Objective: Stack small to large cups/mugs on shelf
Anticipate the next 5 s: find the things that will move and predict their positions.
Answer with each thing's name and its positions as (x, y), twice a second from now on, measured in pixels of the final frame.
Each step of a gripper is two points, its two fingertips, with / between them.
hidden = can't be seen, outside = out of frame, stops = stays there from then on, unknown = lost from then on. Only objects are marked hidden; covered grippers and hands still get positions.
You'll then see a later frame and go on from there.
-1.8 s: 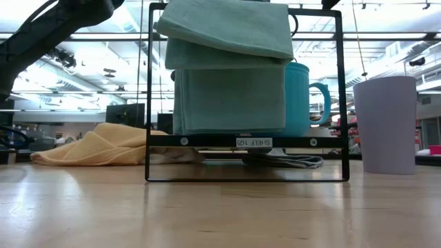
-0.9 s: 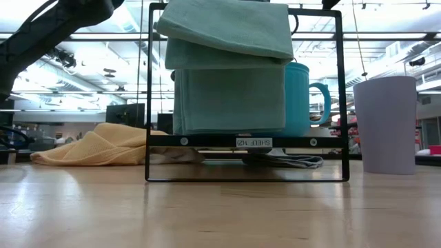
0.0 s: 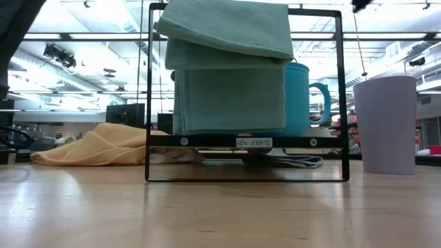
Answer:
lavender plastic cup: (387, 125) (387, 125) (387, 125) (387, 125) (387, 125) (387, 125) (387, 125) (387, 125) (367, 108) (348, 92) (333, 79)
robot's right gripper: (352, 6)/(353, 13) (375, 44)/(376, 51) (372, 52)/(373, 59) (389, 53)/(391, 61) (396, 76)/(399, 82) (380, 84)/(383, 89) (372, 80)/(374, 86) (374, 92)/(375, 97) (399, 112)/(398, 114) (373, 102)/(373, 102) (331, 77)/(331, 77)

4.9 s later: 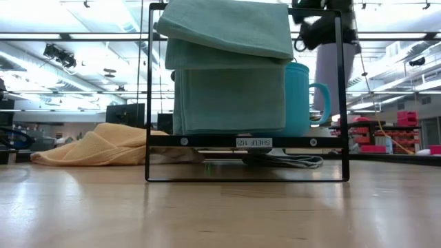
robot's right gripper: (341, 75)/(341, 75) (287, 81)/(287, 81) (277, 88)/(277, 88) (269, 90)/(269, 90) (265, 92)/(265, 92) (264, 102)/(264, 102) (263, 102)/(263, 102) (264, 105)/(264, 105) (261, 106)/(262, 106) (258, 106)/(260, 106) (253, 104)/(258, 106)

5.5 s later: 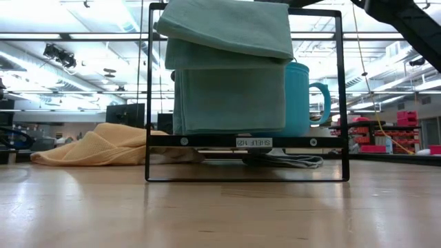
robot's right gripper: (249, 98)/(256, 101) (253, 91)/(260, 93) (259, 53)/(264, 55) outside outside outside outside outside outside outside outside

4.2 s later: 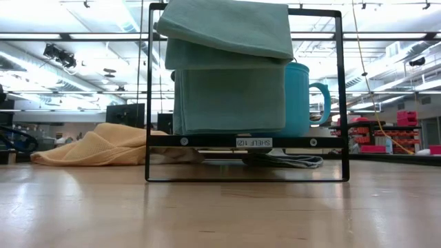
robot's left gripper: outside outside outside (105, 6)/(104, 5) (98, 9)/(98, 9) (109, 37)/(109, 37) (112, 55)/(112, 55) stops

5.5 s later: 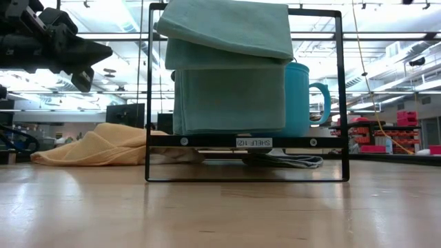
robot's right gripper: outside (346, 3)/(344, 8) (336, 30)/(335, 34) (345, 14)/(344, 15) outside outside (354, 22)/(353, 23) (352, 25)/(352, 26) (353, 49)/(353, 50) (347, 62)/(346, 63) (347, 62)/(346, 62)

